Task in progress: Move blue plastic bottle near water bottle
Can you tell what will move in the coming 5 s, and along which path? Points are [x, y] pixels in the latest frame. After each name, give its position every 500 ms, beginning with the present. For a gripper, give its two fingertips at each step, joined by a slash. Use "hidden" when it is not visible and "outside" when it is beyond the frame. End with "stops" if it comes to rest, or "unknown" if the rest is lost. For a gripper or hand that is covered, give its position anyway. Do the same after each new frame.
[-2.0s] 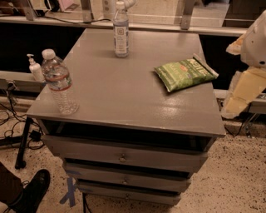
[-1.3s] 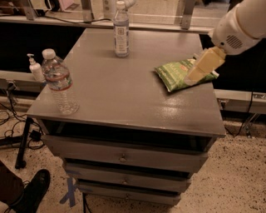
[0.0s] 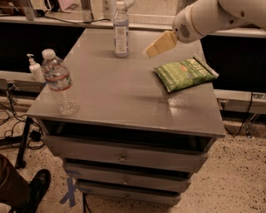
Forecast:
plastic bottle with blue and white label: [121, 31] [121, 31] [121, 31] [121, 31] [117, 31] [113, 32] [116, 32] [118, 32] [120, 32] [114, 41] [108, 49]
robot gripper: [145, 54]/[175, 23] [132, 49]/[162, 23] [120, 44]/[150, 23] [108, 40]/[137, 23] [102, 36]/[124, 24] [102, 34]/[116, 26] [105, 34]/[115, 27] [107, 34]/[116, 27] [108, 32]/[116, 26] [102, 42]/[110, 35] [96, 51]/[104, 44]

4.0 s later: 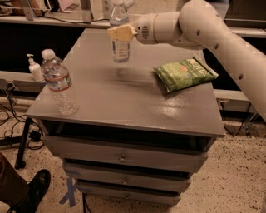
plastic bottle with blue and white label: [120, 32] [114, 41] [108, 49] [103, 59] [97, 70] [93, 77] stops
robot gripper: [108, 32]/[116, 26] [102, 42]/[110, 35] [96, 51]/[104, 44] [91, 63]/[98, 54] [85, 74]/[93, 63] [81, 82]/[89, 70] [81, 82]/[89, 70] [80, 83]/[92, 69] [84, 88]/[104, 67] [90, 93]/[120, 65] [115, 87]/[149, 60]

